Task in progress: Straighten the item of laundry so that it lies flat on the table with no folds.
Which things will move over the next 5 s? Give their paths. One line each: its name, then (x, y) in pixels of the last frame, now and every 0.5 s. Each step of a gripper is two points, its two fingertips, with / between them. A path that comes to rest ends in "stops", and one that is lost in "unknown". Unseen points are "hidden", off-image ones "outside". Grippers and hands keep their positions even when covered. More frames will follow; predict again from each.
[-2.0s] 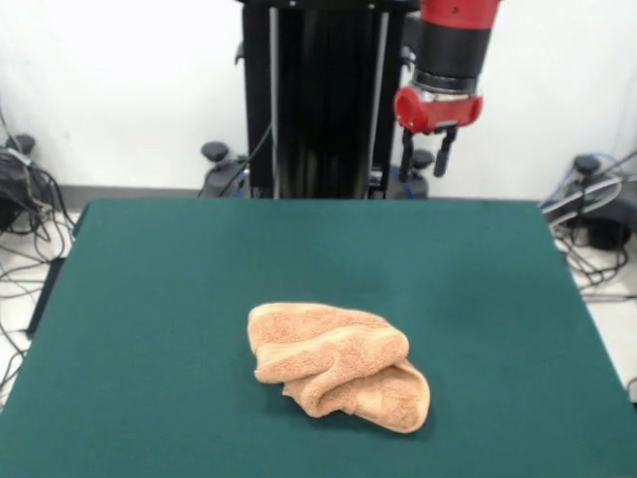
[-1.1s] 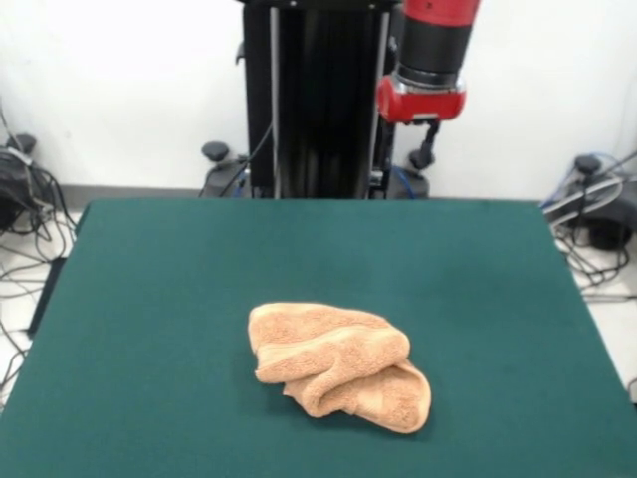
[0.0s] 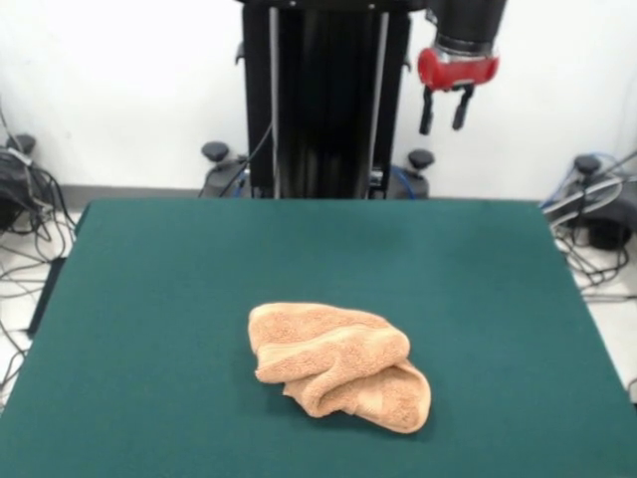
gripper: (453, 124)/(430, 129) (458, 133)/(433, 137) (487, 171)/(461, 174) (464, 212)/(437, 215) (427, 228)/(403, 232) (423, 229)/(397, 233) (413, 225)/(385, 227) (414, 238)/(385, 240) (404, 252)/(377, 255) (397, 258)/(371, 262) (407, 264)/(380, 269)

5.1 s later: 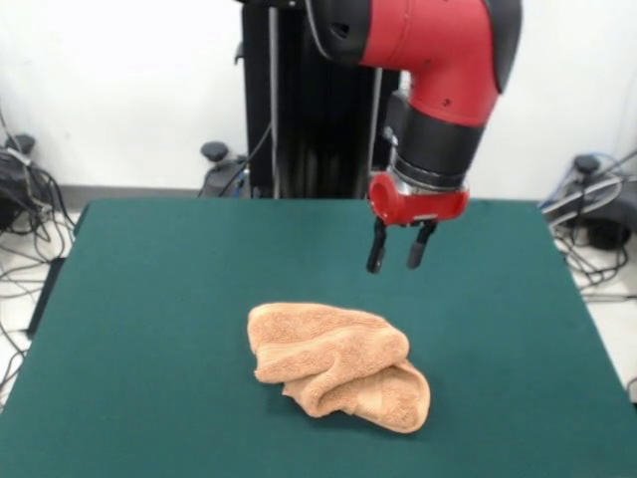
gripper: (412, 275)/(385, 280) (443, 358)/(412, 365) (454, 394)/(423, 402) (453, 394)/(422, 402) (450, 387)/(420, 395) (447, 358)/(417, 366) (442, 359)/(413, 367) (426, 343)/(397, 350) (411, 334)/(383, 340) (404, 342)/(378, 349) (395, 343)/(371, 351)

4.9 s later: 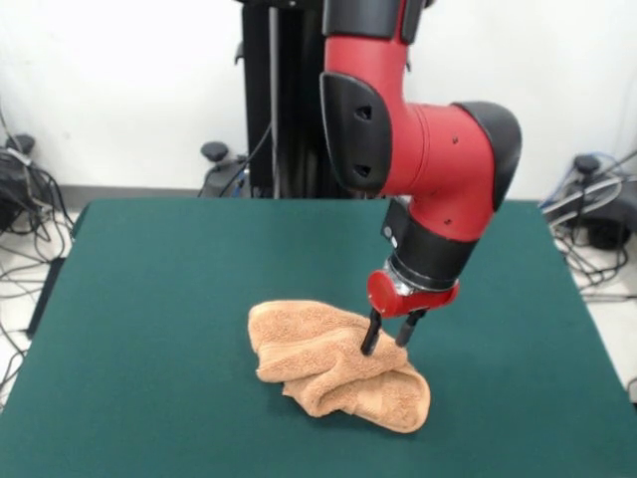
gripper: (397, 344)/(373, 351) (393, 346)/(370, 354) (394, 347)/(372, 355) (396, 347)/(374, 355) (398, 346)/(376, 355) (406, 350)/(385, 359) (404, 358)/(384, 367) (404, 358)/(384, 367) (404, 356)/(383, 365) (402, 361)/(380, 369) (396, 360)/(373, 368)

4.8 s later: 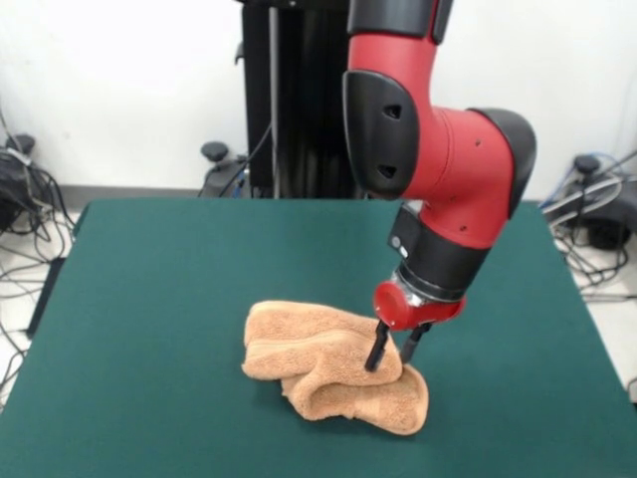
peach towel: (335, 364) (332, 362) (331, 360) (333, 360) (334, 361) (334, 362) (339, 352) (351, 338) (369, 320) (391, 301) (408, 294)
gripper: (400, 361)/(377, 369) (388, 359)/(365, 366) (379, 358)/(358, 366) (380, 360)/(359, 368) (365, 365)/(365, 365) (365, 365)/(365, 365) (376, 316)/(376, 316) (380, 261)/(380, 261) (399, 235)/(399, 235) (418, 200)/(418, 200) (470, 204)/(470, 204)

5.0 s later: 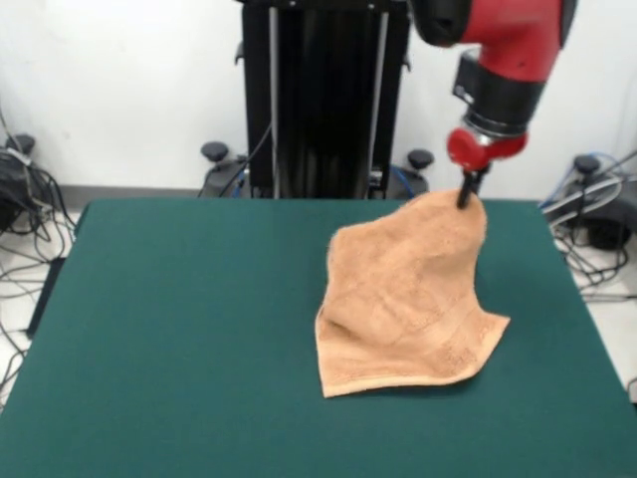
peach towel: (408, 294) (420, 284) (420, 278) stops
gripper: (470, 204)/(470, 204) (480, 205)/(480, 205) (455, 197)/(455, 197) (457, 193)/(442, 203) (455, 194)/(439, 204) (451, 162)/(432, 170) (442, 138)/(420, 144) (440, 159)/(419, 165) (430, 204)/(411, 214) (427, 207)/(409, 216) (429, 230)/(411, 239)

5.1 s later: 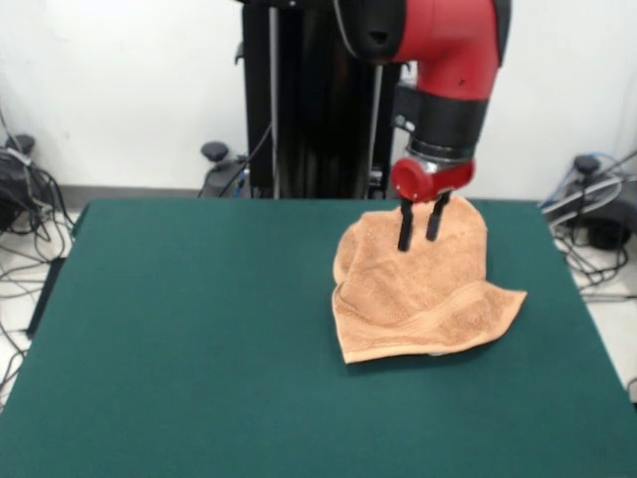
gripper: (428, 237)/(409, 246) (408, 273)/(387, 283) (390, 317)/(368, 327) (391, 343)/(370, 355) (391, 345)/(370, 357) (391, 339)/(370, 351) (390, 339)/(369, 350) (388, 338)/(368, 349) (387, 337)/(367, 348) (381, 339)/(372, 344) (376, 341)/(375, 341)

